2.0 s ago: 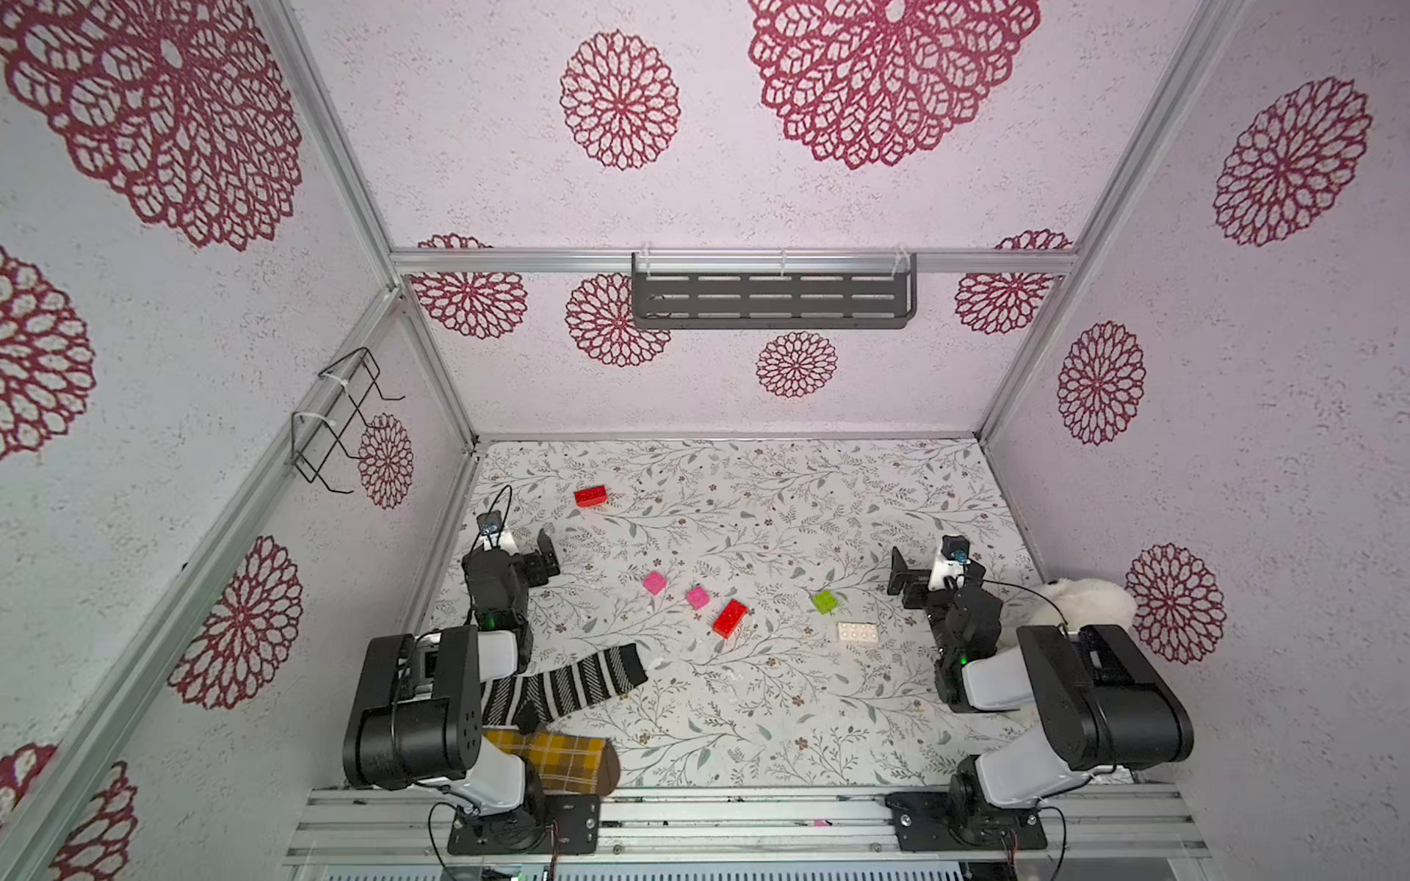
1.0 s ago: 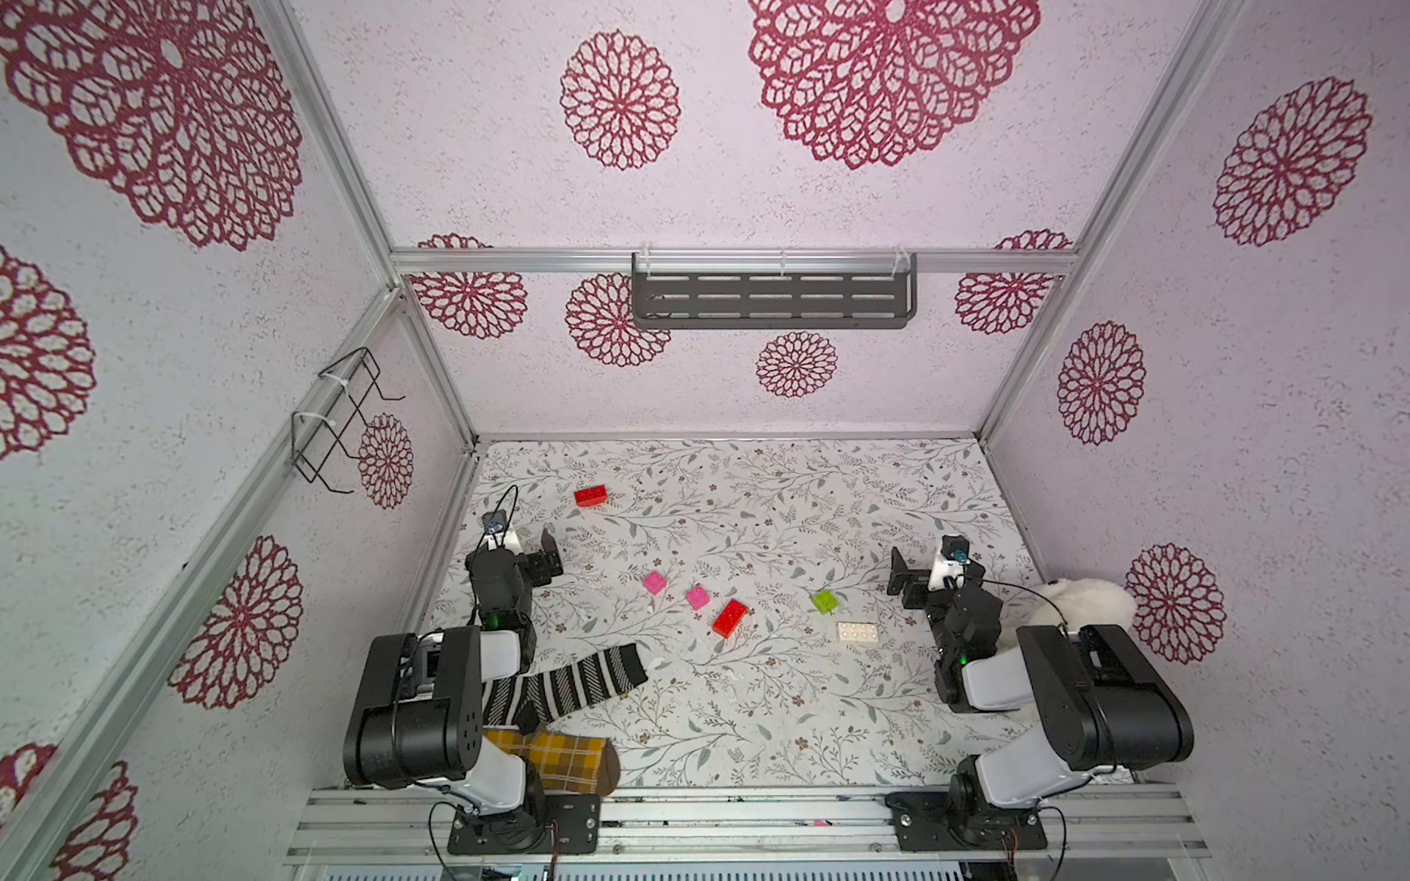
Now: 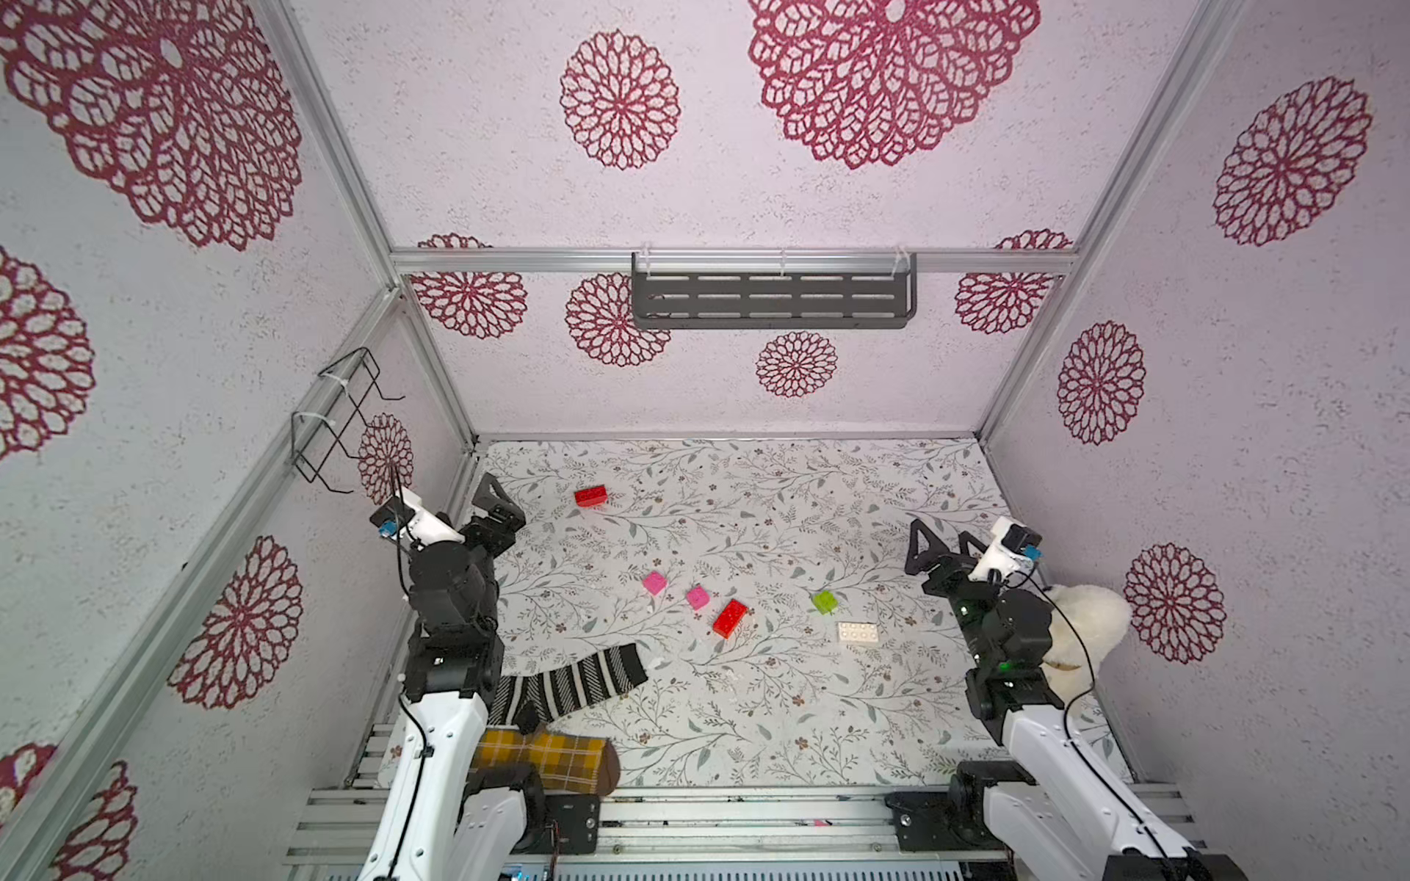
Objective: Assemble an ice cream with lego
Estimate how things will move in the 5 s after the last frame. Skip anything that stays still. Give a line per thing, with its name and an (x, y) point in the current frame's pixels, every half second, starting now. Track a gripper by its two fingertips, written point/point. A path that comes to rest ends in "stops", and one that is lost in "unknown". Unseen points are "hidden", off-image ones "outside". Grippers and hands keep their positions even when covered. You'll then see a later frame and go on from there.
robot's left gripper: (444, 514)/(490, 477) (618, 529)/(672, 531) (637, 573)/(672, 585) (637, 578)/(666, 591) (643, 582)/(662, 591) (649, 582)/(664, 588) (689, 567)/(703, 576) (692, 586)/(704, 597) stops
robot's right gripper: (913, 522)/(959, 534) (750, 568)/(796, 547) (771, 572)/(819, 552) (771, 571)/(819, 551) (772, 570)/(820, 551) (772, 570)/(820, 551) (798, 557)/(845, 552) stops

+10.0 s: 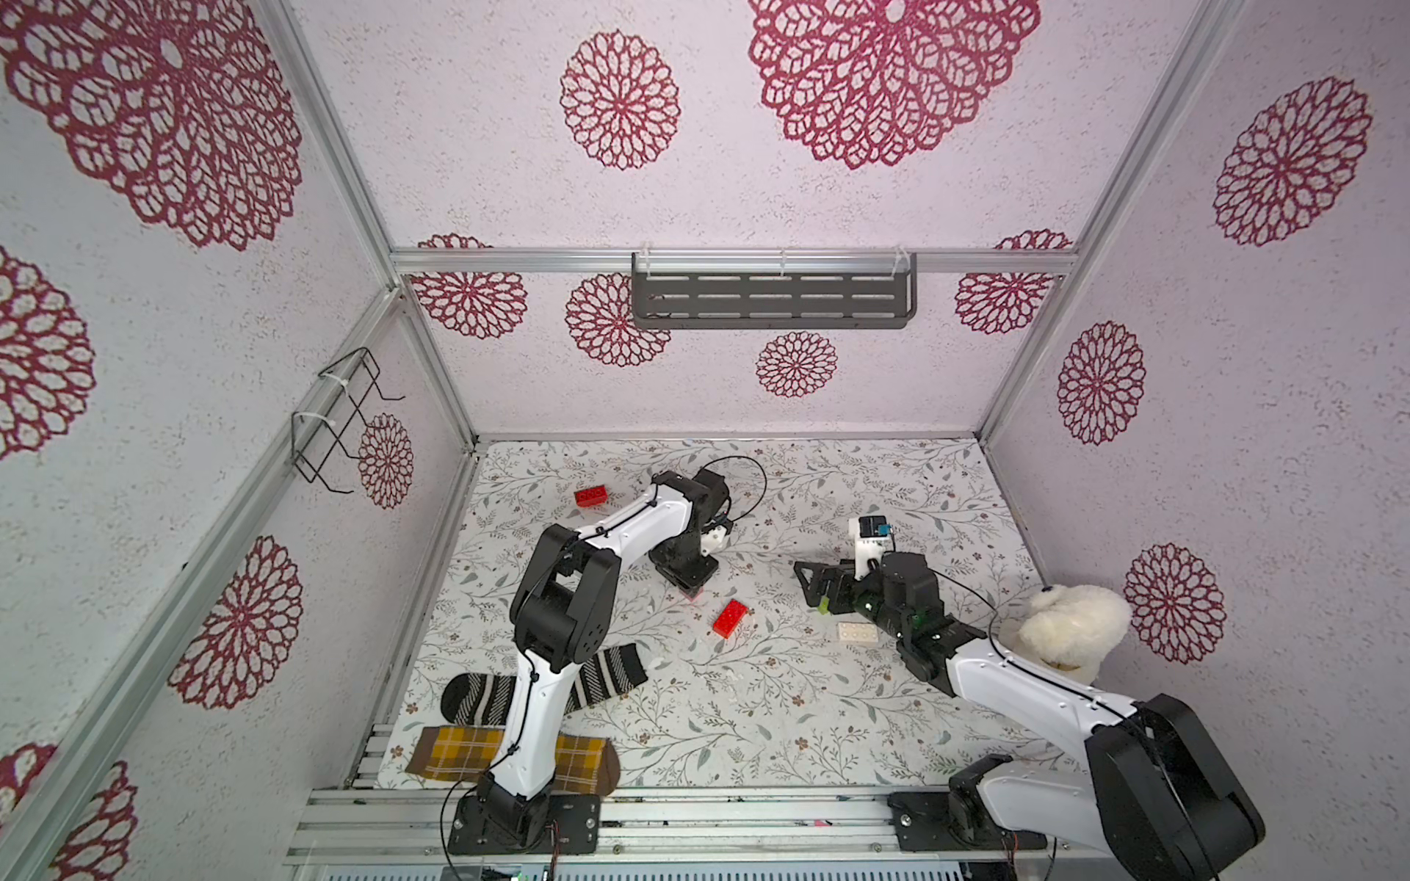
robot's left gripper: (678, 584)/(691, 594) (682, 582)/(695, 592) (683, 581)/(696, 591) (687, 581)/(700, 590) (687, 578)/(703, 589) (689, 563)/(708, 576) (687, 567)/(707, 581) (690, 559)/(712, 572) (693, 568)/(695, 568) stops

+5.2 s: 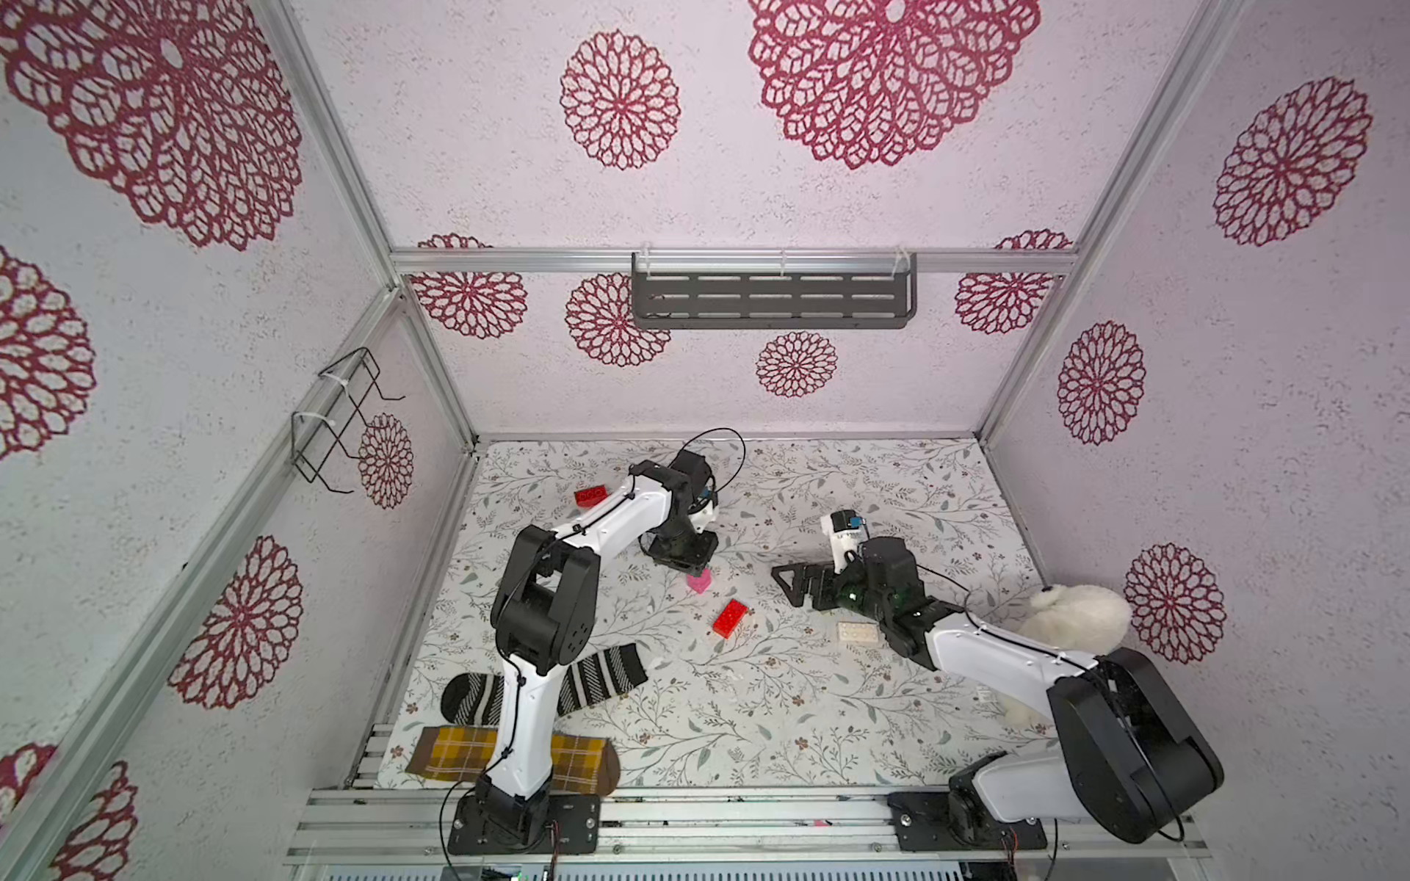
robot's left gripper: (699, 574)/(700, 574) (700, 575)/(702, 575) (703, 573)/(705, 574) (706, 572)/(707, 572) (711, 567)/(713, 567) (702, 559)/(717, 561) (698, 540)/(723, 542) (634, 520)/(637, 519) (657, 533)/(658, 532) (679, 536)/(680, 535) (686, 543)/(687, 543)
robot's right gripper: (774, 571)/(812, 568) (774, 572)/(813, 569) (774, 572)/(813, 569) (774, 573)/(813, 570) (774, 574)/(813, 571) (771, 573)/(807, 569) (768, 567)/(801, 564) (727, 545)/(728, 545) (703, 545)/(704, 545) stops

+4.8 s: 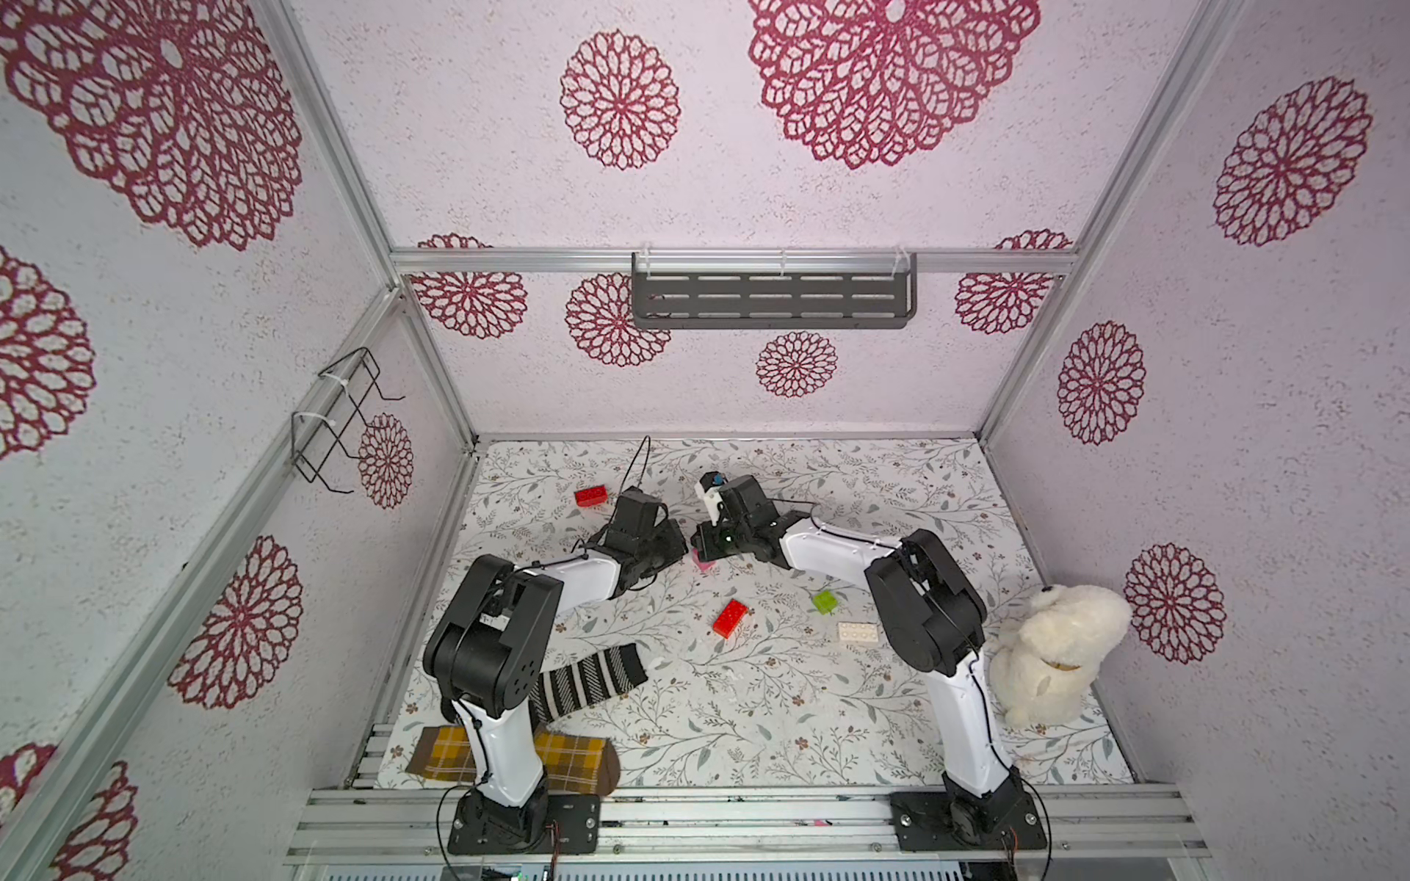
robot's left gripper: (683, 542)/(684, 541) (695, 546)/(696, 545) (703, 552)/(704, 551) (711, 556)/(712, 555) (712, 561)/(713, 561) (703, 559)/(704, 559) (705, 550)/(706, 550) (725, 562)/(727, 562) (726, 563)/(727, 563) (717, 553)/(730, 553) (670, 561)/(685, 556)
robot's right gripper: (693, 540)/(694, 540) (705, 549)/(706, 548) (715, 558)/(716, 558) (717, 562)/(718, 562) (707, 559)/(708, 560) (706, 556)/(707, 556) (735, 522)/(746, 525) (797, 576)/(847, 575) (805, 603)/(850, 599) (812, 602)/(840, 599) (815, 599)/(832, 596)

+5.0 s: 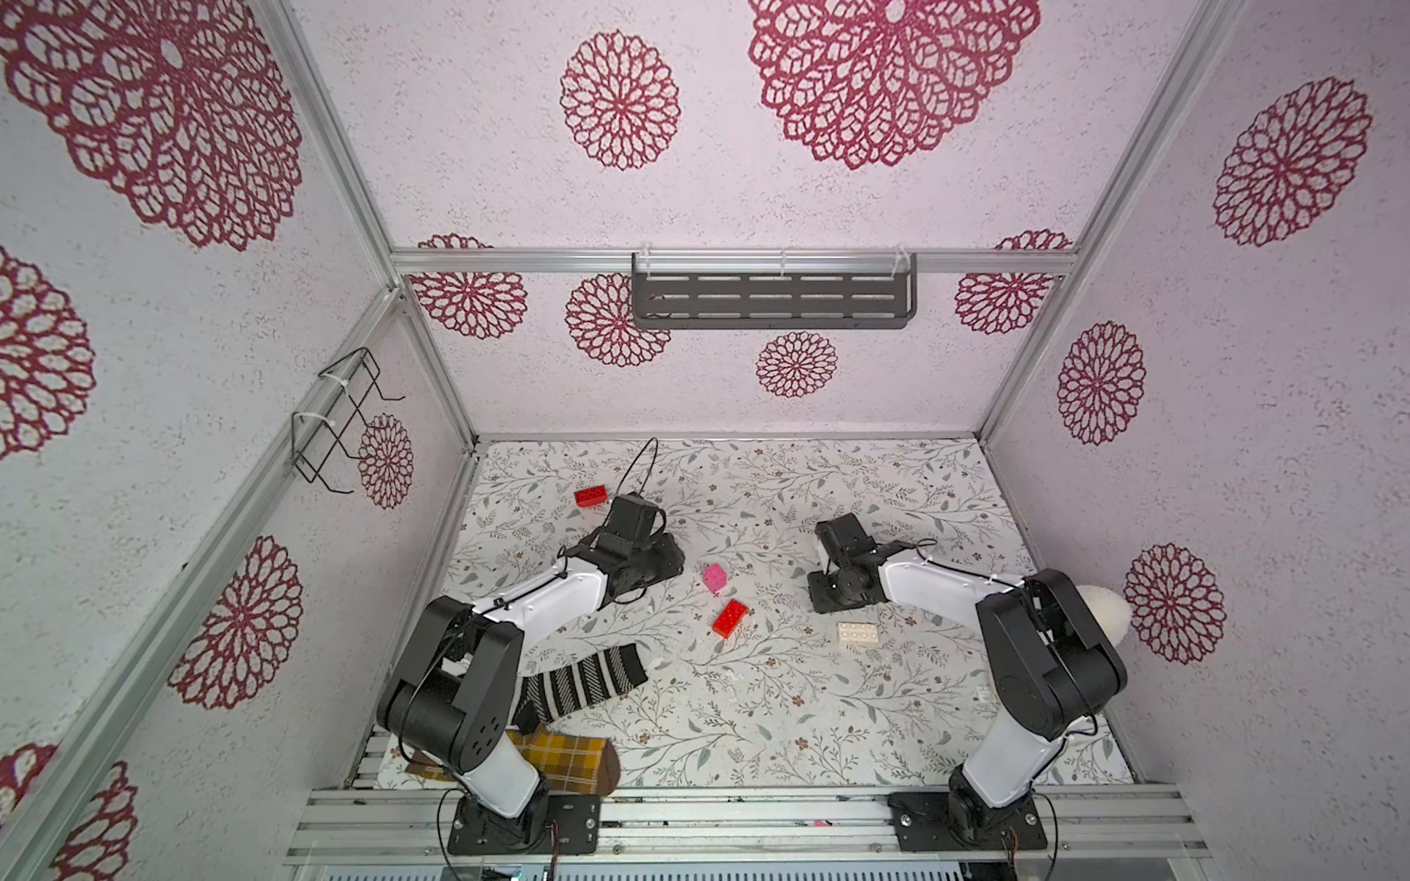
robot's left gripper: (670, 561)/(685, 556) (677, 561)/(685, 554) (689, 559)/(694, 552) (691, 567)/(695, 561) (694, 569)/(699, 563) (695, 569)/(699, 563) (695, 569)/(699, 563) (694, 568)/(700, 562) (699, 541)/(711, 535) (693, 568)/(710, 555) (702, 571)/(714, 557)
robot's right gripper: (815, 599)/(832, 596) (721, 541)/(737, 535) (702, 562)/(717, 554) (704, 569)/(719, 561) (705, 571)/(720, 563) (708, 576)/(723, 569) (715, 599)/(739, 587) (697, 591)/(740, 575) (737, 541)/(767, 546) (731, 564)/(750, 575) (727, 564)/(742, 576)

